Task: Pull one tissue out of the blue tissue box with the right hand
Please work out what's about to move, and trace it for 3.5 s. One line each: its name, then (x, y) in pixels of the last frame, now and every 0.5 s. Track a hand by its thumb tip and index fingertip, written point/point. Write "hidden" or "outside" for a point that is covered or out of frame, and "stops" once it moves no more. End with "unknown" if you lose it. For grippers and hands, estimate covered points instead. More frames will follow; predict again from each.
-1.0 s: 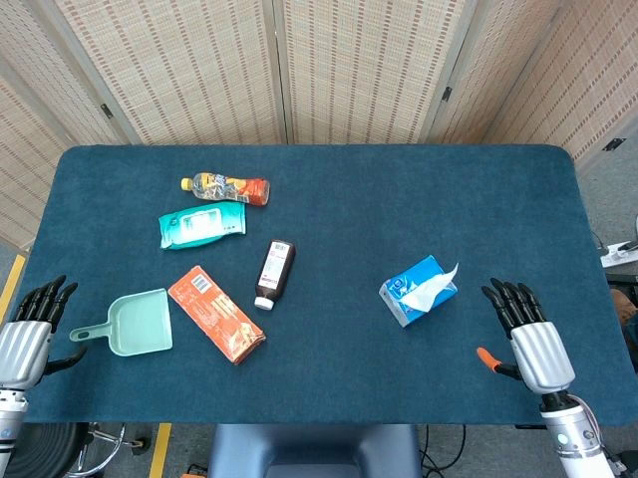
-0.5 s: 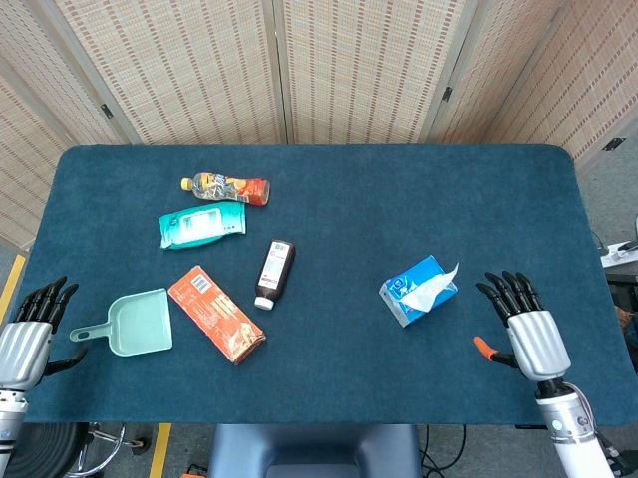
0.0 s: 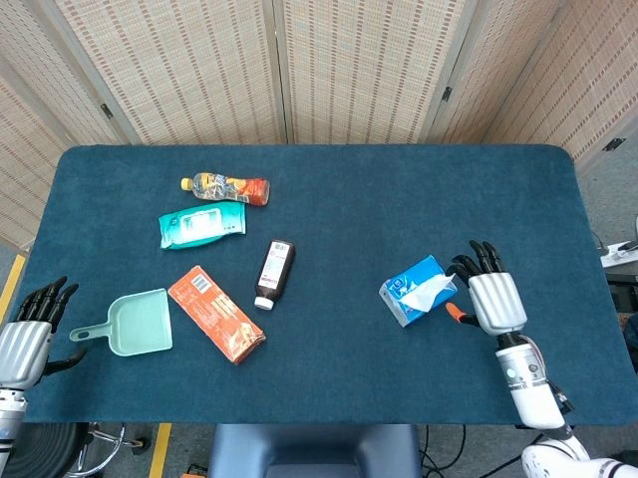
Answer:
white tissue: (429, 291) (426, 293) (429, 292) (432, 309) (427, 360) (444, 365) (451, 360) (463, 352)
right robot hand: (448, 305)/(448, 272) (441, 306)/(442, 289) (445, 303)/(448, 294) (458, 332)/(461, 323) (461, 384)/(458, 364) (468, 382)/(452, 310) (481, 371)/(469, 301) (485, 356)/(472, 301)

